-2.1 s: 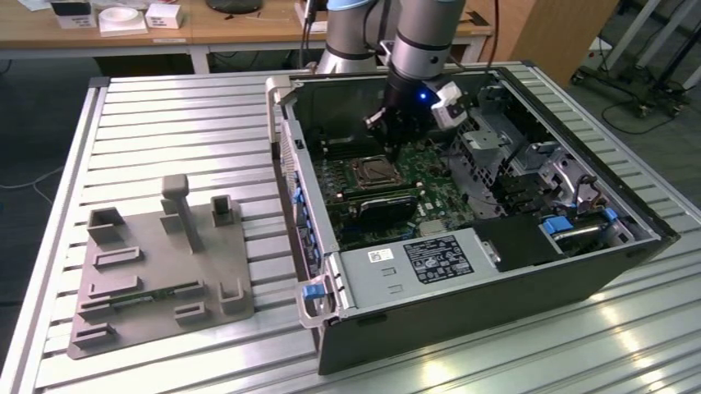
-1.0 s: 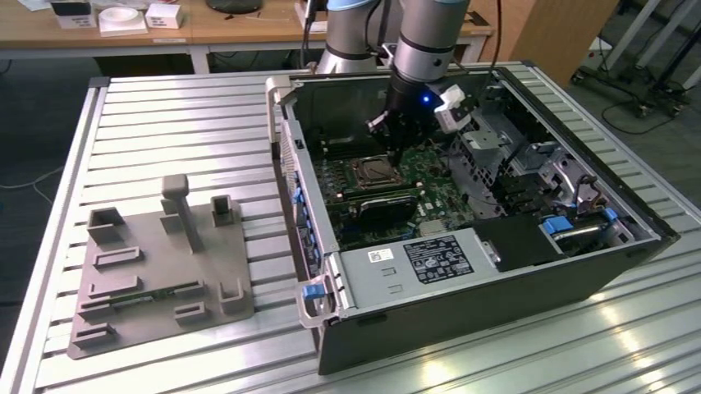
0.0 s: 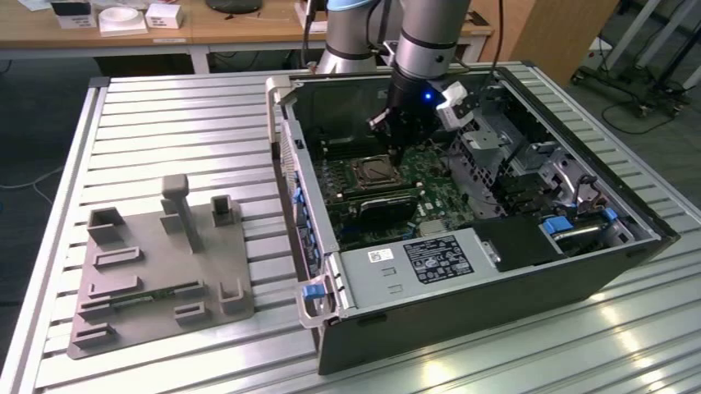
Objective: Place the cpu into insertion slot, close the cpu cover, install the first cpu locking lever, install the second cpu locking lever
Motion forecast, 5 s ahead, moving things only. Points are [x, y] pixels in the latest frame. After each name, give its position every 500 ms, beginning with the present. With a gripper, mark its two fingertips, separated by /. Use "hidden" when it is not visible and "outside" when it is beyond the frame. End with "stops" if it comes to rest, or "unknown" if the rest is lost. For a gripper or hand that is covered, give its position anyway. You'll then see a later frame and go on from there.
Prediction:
gripper: [394, 164]/[394, 164] [396, 168]/[396, 168] [398, 171]/[398, 171] [397, 174]/[397, 174] [392, 175]/[392, 175] [392, 177]/[392, 177] [392, 177]/[392, 177] [390, 177]/[390, 177] [387, 178]/[387, 178] [383, 179]/[383, 179] [379, 180]/[379, 180]

